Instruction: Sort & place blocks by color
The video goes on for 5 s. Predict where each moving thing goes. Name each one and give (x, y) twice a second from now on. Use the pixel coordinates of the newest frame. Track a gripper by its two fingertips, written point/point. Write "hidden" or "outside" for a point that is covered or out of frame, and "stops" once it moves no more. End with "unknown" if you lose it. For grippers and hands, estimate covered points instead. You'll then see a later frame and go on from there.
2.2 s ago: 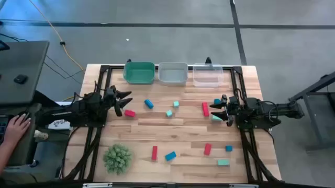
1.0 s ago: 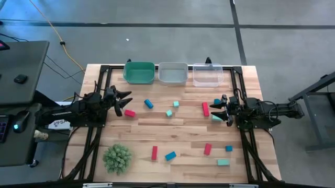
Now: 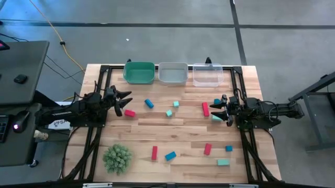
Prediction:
robot's right gripper: (210, 112)/(209, 106) (210, 112)/(209, 106) (210, 112)/(209, 106) (210, 112)/(209, 106) (211, 111)/(210, 105) (216, 108)/(215, 101) (223, 98)/(223, 91) (212, 94)/(214, 86) (198, 94)/(200, 85) (188, 89)/(191, 81) (186, 93)/(189, 85)

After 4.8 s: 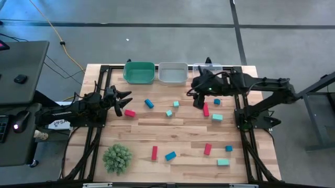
robot's right gripper: (189, 93)/(191, 85) (183, 98)/(184, 90) (179, 104)/(178, 97) (175, 105)/(175, 99) (176, 106)/(175, 100) (176, 107)/(176, 101) (176, 106)/(175, 101) (176, 105)/(176, 102) (174, 100)/(174, 97) (177, 83)/(178, 80) (197, 60)/(199, 56)

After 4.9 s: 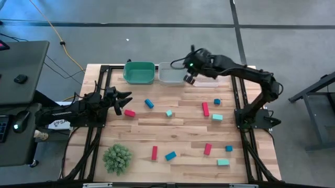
robot's left gripper: (132, 95)/(133, 98) (130, 91)/(131, 94) (130, 91)/(131, 93) (130, 91)/(131, 92) (130, 91)/(131, 92) (130, 91)/(131, 93) (130, 91)/(131, 93) (129, 90)/(130, 93) (128, 92)/(129, 97) (135, 95)/(136, 101) (135, 102)/(135, 109)
robot's right gripper: (191, 65)/(193, 62) (213, 57)/(217, 55) (205, 68)/(208, 67) (206, 75)/(208, 74) (206, 79)/(209, 77) (206, 80)/(209, 78) (204, 77)/(209, 75) (204, 71)/(210, 69) (200, 65)/(206, 63) (196, 68)/(202, 65) (195, 70)/(200, 67)

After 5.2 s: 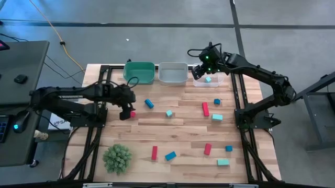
red rectangular block: (130, 113) (130, 113) (130, 113) (130, 113) (130, 113) (131, 112) (139, 103) (147, 95) (147, 75) hidden (146, 76)
robot's left gripper: (135, 103)/(135, 110) (139, 104)/(139, 111) (132, 109)/(132, 116) (131, 110)/(130, 116) (130, 110)/(129, 117) (131, 114)/(131, 114) (136, 113)/(136, 114) (146, 95)/(146, 96) (148, 74)/(148, 74) (144, 69)/(144, 69) (147, 72)/(147, 72)
robot's right gripper: (195, 70)/(200, 67) (195, 70)/(200, 67) (195, 70)/(200, 67) (195, 70)/(200, 67) (195, 70)/(200, 67) (195, 70)/(200, 67) (192, 70)/(197, 67) (187, 73)/(190, 68) stops

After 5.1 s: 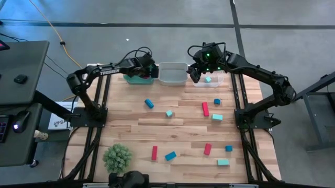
robot's left gripper: (147, 73)/(148, 73) (148, 77)/(148, 77) (147, 78)/(149, 78) (147, 76)/(151, 76) (150, 71)/(153, 72) (151, 78)/(154, 80) (148, 96)/(150, 100) (148, 107)/(149, 111) (147, 111)/(149, 114) (145, 109)/(148, 112) (144, 108)/(147, 111)
robot's right gripper: (187, 72)/(190, 67) (187, 72)/(190, 67) (187, 72)/(190, 67) (187, 72)/(190, 67) (185, 78)/(187, 73) (181, 96)/(182, 90) (181, 112)/(181, 107) (179, 125)/(179, 118) (175, 139)/(174, 131) (171, 152)/(169, 144) (171, 161)/(168, 154)

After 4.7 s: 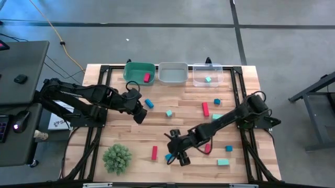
blue rectangular block: (171, 156) hidden hidden hidden hidden hidden hidden (169, 89) (172, 74) (172, 65) (174, 69)
robot's left gripper: (144, 108)/(147, 111) (144, 108)/(147, 110) (142, 103)/(144, 105) (141, 94)/(144, 97) (141, 89)/(144, 91) (142, 89)/(145, 91) (141, 83)/(144, 85) (144, 79)/(147, 81) (150, 75)/(153, 77) (153, 72)/(156, 74) (153, 72)/(156, 74)
robot's right gripper: (171, 156)/(169, 149) (171, 162)/(168, 155) (170, 162)/(167, 155) (169, 159)/(167, 152) (169, 159)/(167, 153) (166, 150)/(165, 146) (164, 125)/(165, 122) (166, 95)/(166, 92) (169, 75)/(170, 72) (169, 64)/(170, 62) (171, 74)/(172, 72)

